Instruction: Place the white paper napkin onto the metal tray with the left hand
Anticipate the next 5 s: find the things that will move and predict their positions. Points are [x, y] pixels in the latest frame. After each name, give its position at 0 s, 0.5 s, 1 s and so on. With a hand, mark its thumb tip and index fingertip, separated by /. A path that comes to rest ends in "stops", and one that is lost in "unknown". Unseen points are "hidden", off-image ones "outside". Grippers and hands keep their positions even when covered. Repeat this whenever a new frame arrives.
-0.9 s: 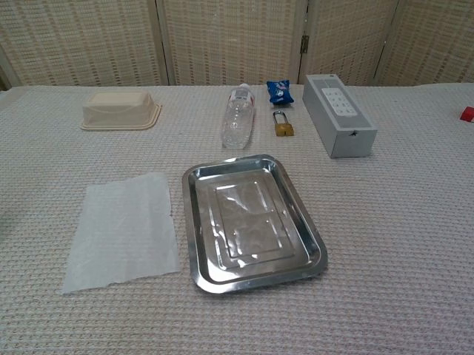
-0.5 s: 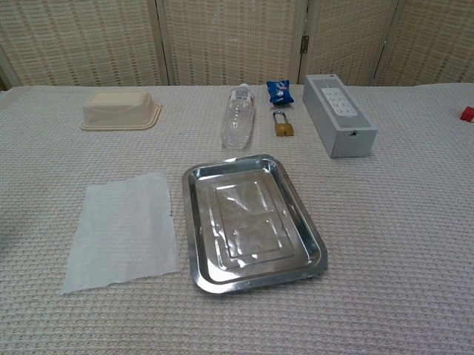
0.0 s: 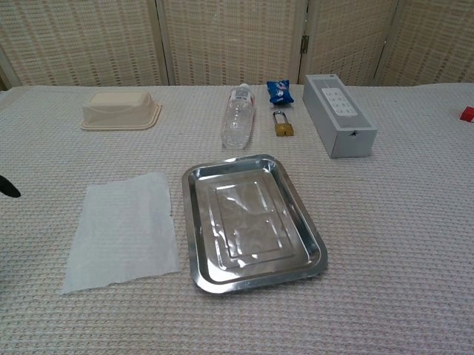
white paper napkin: [124, 231] [124, 231] [124, 231] [124, 231] [124, 230] [126, 226] [119, 214] [117, 178] [167, 182] [235, 224] [238, 215]
left robot hand: [0, 248]/[19, 195] [29, 263]/[44, 229] [61, 267]/[73, 241] [69, 264]/[80, 239] [71, 264]/[82, 239] [79, 256]/[89, 237] [71, 239]/[81, 222] [67, 202]/[77, 183] [122, 205]/[131, 186] [204, 243]/[210, 231] [205, 226]/[212, 216]

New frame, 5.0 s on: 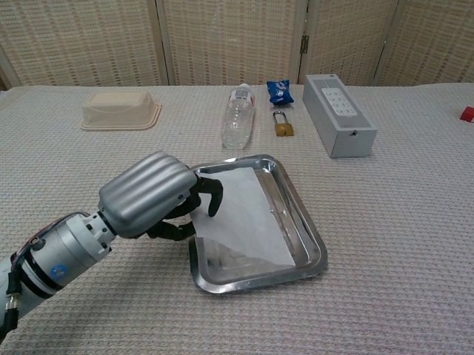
white paper napkin: [238, 215] [250, 217] [244, 220] [236, 220] [241, 222] [241, 222] [241, 222] [244, 222] [250, 221] stops
left robot hand: [205, 226]/[212, 216] [210, 234]/[234, 197] [205, 235]/[247, 179] [183, 223]/[238, 163] [159, 243]/[212, 193] [144, 250]/[196, 224] [144, 258]/[196, 235] [148, 266]/[199, 244] [155, 269]/[207, 247] [157, 260]/[209, 236] [143, 240]/[200, 211]

